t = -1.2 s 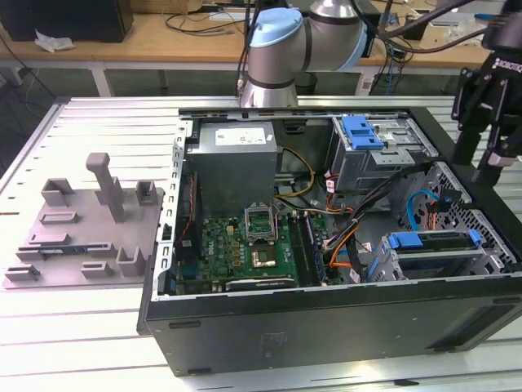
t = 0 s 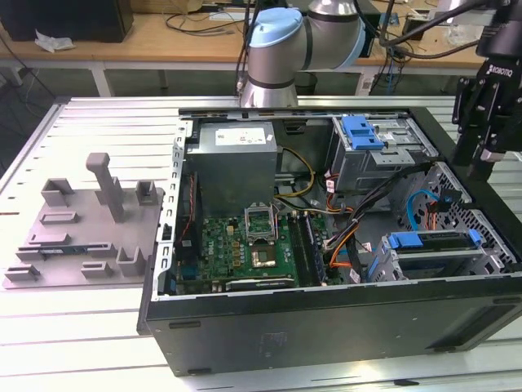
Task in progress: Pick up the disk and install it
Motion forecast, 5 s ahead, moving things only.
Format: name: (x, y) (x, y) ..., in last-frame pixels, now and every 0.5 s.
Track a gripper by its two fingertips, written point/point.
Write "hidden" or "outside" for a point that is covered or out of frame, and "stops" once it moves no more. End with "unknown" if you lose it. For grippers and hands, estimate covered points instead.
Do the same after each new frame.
black two-finger gripper: (460, 164)/(478, 180) (459, 168)/(476, 184) (458, 172)/(474, 187) (456, 176)/(471, 191) (454, 180)/(468, 194) (451, 183)/(464, 196) (448, 185)/(460, 198) (444, 188)/(456, 200) (443, 190)/(454, 201) stops

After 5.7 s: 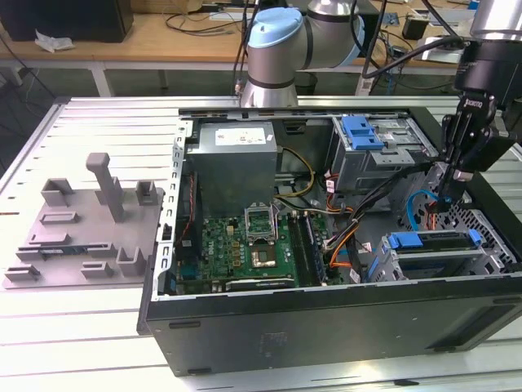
black SATA power connector: (440, 207) (440, 207) (441, 208) (442, 210) (444, 212) (445, 212) (445, 212) (447, 214) (448, 215) (450, 217) (452, 218)
black two-finger gripper: (443, 197)/(449, 203) (443, 197)/(449, 204) (444, 199)/(450, 206) (447, 203)/(453, 210) (450, 207)/(457, 214) (452, 209)/(459, 216) (453, 209)/(459, 216) (452, 211)/(459, 218) (452, 213)/(458, 220) stops

